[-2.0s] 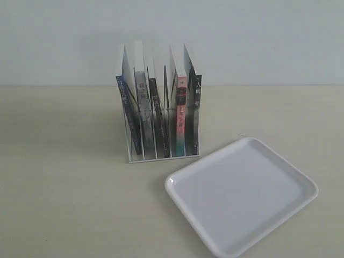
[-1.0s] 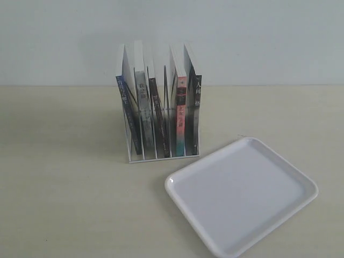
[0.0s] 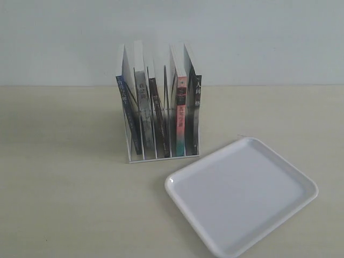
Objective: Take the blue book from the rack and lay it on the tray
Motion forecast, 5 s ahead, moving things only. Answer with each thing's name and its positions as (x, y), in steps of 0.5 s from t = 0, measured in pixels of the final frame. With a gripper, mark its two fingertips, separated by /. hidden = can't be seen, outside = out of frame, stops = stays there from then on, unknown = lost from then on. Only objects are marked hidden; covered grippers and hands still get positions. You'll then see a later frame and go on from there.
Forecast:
black book with white characters: (193, 99) (193, 99) (193, 99) (193, 99) (193, 99) (193, 99) (194, 99) (195, 86) (193, 55) (193, 50) (194, 65)
robot's right gripper: outside outside outside (302, 38)/(302, 38) (208, 29)/(223, 30) (182, 57)/(200, 58) (185, 82)/(202, 82) (192, 83)/(198, 83) (191, 30)/(197, 30) (192, 30)/(198, 30) (193, 32)/(199, 32)

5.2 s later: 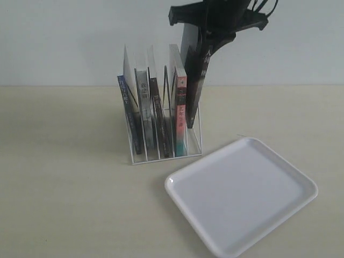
black book with white characters: (195, 73) (195, 94) (195, 98) stops
pink and teal book: (178, 102) (181, 102) (181, 102) (181, 102) (181, 102) (181, 102) (181, 102) (181, 94) (182, 82) (183, 87) (183, 94)
robot's right gripper: (193, 52)/(199, 52) (191, 73)/(197, 72) (182, 72)/(198, 72) (175, 35)/(193, 36) (165, 55)/(182, 55) (167, 68)/(184, 67) (171, 82)/(181, 82) (173, 61)/(184, 61) (175, 54)/(185, 53) (175, 54)/(186, 53) (175, 73)/(185, 72)

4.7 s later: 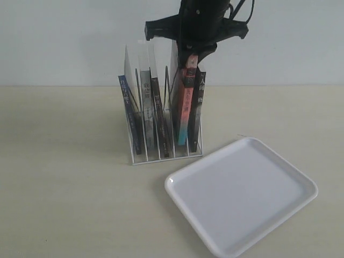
blue book: (132, 101) (132, 101) (132, 101) (132, 101) (132, 101) (132, 101) (135, 100) (139, 99) (139, 84) (139, 66) (142, 40)
pink and teal book: (183, 89) (183, 97) (183, 102) (183, 103) (183, 103) (183, 103) (186, 103) stops
robot's right gripper: (175, 65)/(185, 64) (175, 73)/(185, 72) (170, 65)/(190, 63) (152, 46)/(153, 46) (110, 53)/(111, 53) (101, 67)/(129, 62) (111, 79)/(137, 74) (126, 76)/(132, 74) (127, 43)/(134, 41) (127, 16)/(134, 15) (131, 6)/(138, 4)

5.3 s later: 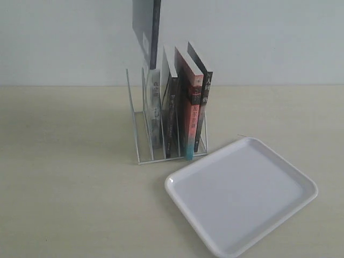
blue book: (147, 16) hidden hidden (338, 65) (309, 76) (257, 78) hidden hidden hidden (243, 192) (243, 192)
pink and teal book: (188, 102) (187, 102) (187, 102) (187, 102) (187, 102) (186, 102) (184, 103) (181, 104) stops
robot's right gripper: outside outside outside outside (315, 33)/(323, 25) (213, 86)/(217, 77) (238, 153)/(240, 145) (222, 189)/(226, 176) (216, 203)/(226, 178) (213, 182)/(217, 175) (299, 191)/(299, 191)

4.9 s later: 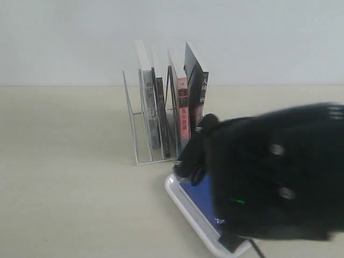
robot's right gripper: (271, 189)/(272, 188) (327, 100)/(327, 100) outside outside outside outside outside outside outside stops

